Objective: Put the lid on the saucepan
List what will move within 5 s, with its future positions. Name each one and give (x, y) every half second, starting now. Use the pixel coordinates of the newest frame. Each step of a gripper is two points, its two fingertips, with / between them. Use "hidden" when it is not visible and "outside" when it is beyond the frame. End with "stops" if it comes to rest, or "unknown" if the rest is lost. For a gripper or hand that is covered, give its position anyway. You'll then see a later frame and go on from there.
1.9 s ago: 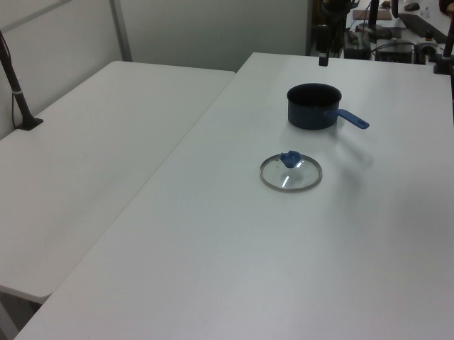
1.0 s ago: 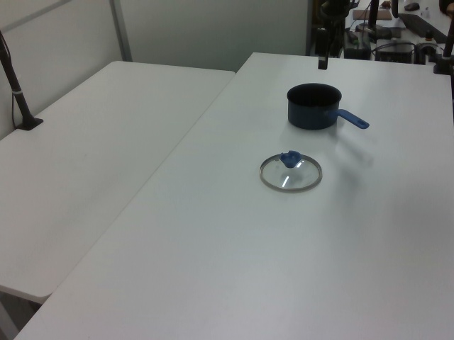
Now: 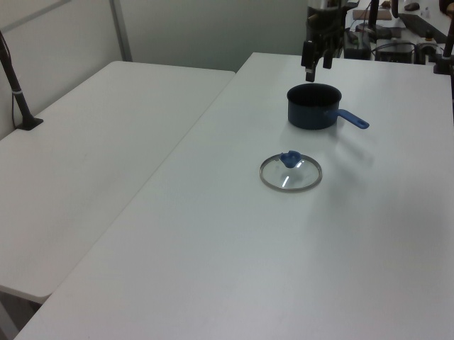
glass lid with blue knob: (291, 171) (291, 171) (291, 171) (291, 171) (291, 171) (291, 171) (289, 170) (283, 164) (285, 163) (288, 150) (292, 127)
gripper: (327, 70)/(311, 82) (310, 107)/(287, 117) (307, 145)/(282, 156) (307, 150)/(282, 161) (307, 157)/(282, 169) (302, 161)/(279, 171) (299, 163)/(282, 171) (294, 157)/(278, 164) (294, 157)/(279, 165) (299, 141)/(284, 150) (303, 117)/(287, 126)

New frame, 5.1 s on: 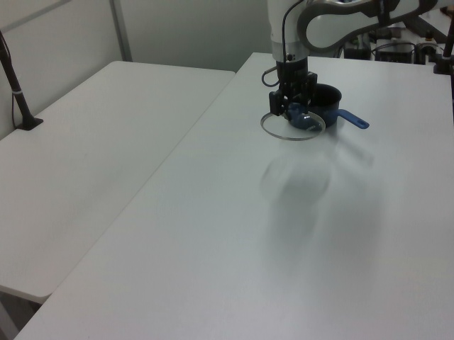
glass lid with blue knob: (293, 123) (297, 114) (305, 98) (311, 90) (315, 85) (317, 83) (316, 85) (315, 88) stops
gripper: (304, 115)/(288, 124) (307, 104)/(292, 113) (316, 88)/(300, 97) (323, 81)/(307, 89) (327, 77)/(311, 84) (327, 76)/(312, 83) (328, 77)/(313, 84) (326, 80)/(311, 87) (325, 85)/(310, 92) stops

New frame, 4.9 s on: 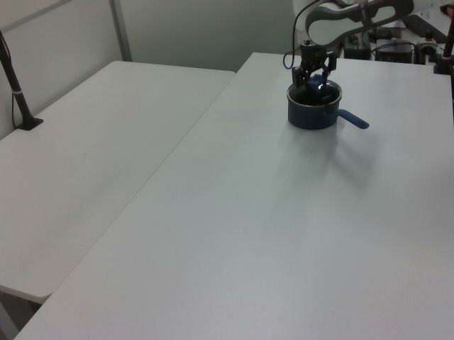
gripper: (324, 85)/(309, 92) (324, 86)/(309, 92) (322, 86)/(308, 93) (323, 85)/(308, 93) (327, 82)/(304, 94) (327, 82)/(304, 94) (326, 83)/(303, 95) (325, 84)/(301, 96) (323, 85)/(300, 96) (319, 85)/(296, 95) (318, 85)/(295, 95)

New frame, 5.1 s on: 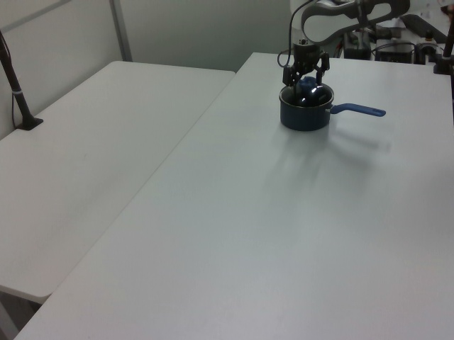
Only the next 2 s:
gripper: (318, 85)/(295, 95) (317, 84)/(294, 93) (314, 74)/(291, 82) (318, 61)/(299, 72) (338, 45)/(325, 58)

